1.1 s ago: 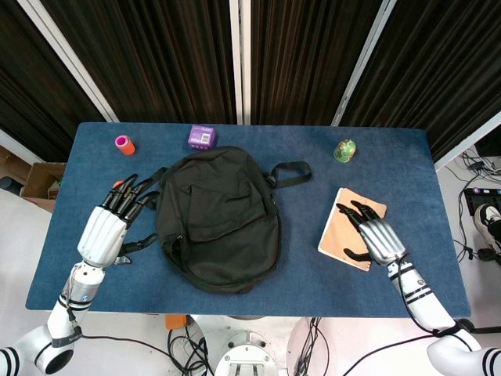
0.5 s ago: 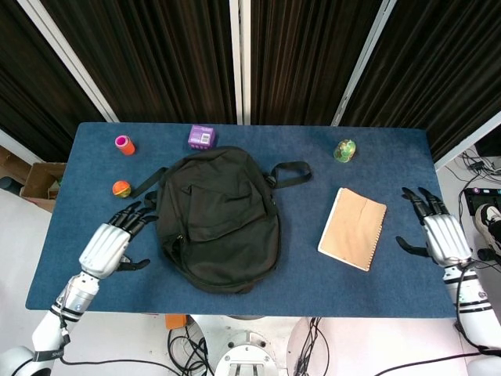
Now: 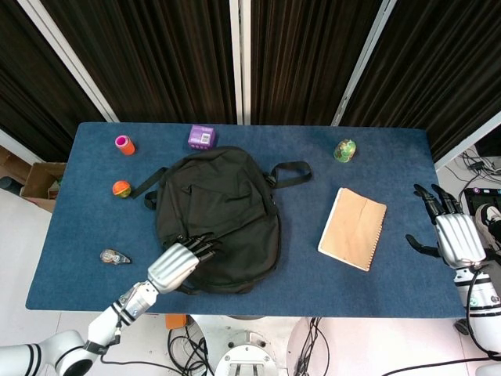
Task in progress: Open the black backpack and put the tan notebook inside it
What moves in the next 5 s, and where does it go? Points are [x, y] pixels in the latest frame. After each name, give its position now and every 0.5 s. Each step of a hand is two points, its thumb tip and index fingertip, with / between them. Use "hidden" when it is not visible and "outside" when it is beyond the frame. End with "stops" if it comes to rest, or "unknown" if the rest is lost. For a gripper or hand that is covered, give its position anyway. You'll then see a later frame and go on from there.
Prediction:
tan spiral notebook: [352, 229] [352, 229] [352, 229] [352, 229] [352, 229] [352, 229] [352, 229] [347, 224] [340, 219] [331, 204] [321, 190]
left robot hand: [200, 266]/[217, 251] [227, 272]/[243, 248] [236, 273]/[248, 240] [234, 247]/[241, 221] [225, 209]/[229, 184] [223, 194]/[222, 172] [223, 196]/[222, 174] [225, 198]/[224, 175] stops
right robot hand: [406, 235]/[414, 192] [407, 237]/[415, 195] [407, 238]/[415, 196] [407, 245]/[412, 203] [403, 262]/[399, 220] [392, 262]/[377, 225] [380, 252]/[363, 218] [368, 246]/[350, 213] [358, 240]/[342, 210] [344, 226]/[331, 199] [327, 213]/[316, 188]

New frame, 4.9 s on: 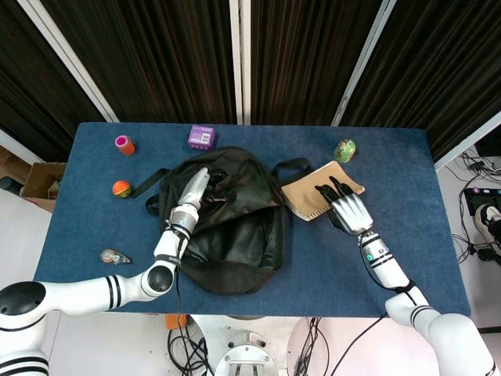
tan spiral notebook: [322, 190] [319, 187] [323, 193] [323, 213] [289, 234] [245, 241] [236, 235] [239, 226] [240, 223] [240, 224] hidden
left robot hand: [226, 200]/[226, 176] [224, 199]/[224, 175] [223, 199]/[223, 175] [225, 201]/[226, 178] [224, 200]/[226, 176] [221, 196]/[224, 172] [221, 200]/[222, 174] [220, 203]/[222, 177] [218, 207]/[220, 181] [206, 221]/[211, 188] [172, 236]/[180, 190]
right robot hand: [328, 213]/[315, 186] [323, 209]/[319, 196] [331, 210]/[329, 198] [347, 226]/[344, 215] [317, 248]/[311, 237] [269, 249]/[260, 241] [258, 240]/[247, 230] [259, 232]/[248, 221] [266, 228]/[254, 210] [322, 243]/[308, 206] [401, 251]/[405, 204]

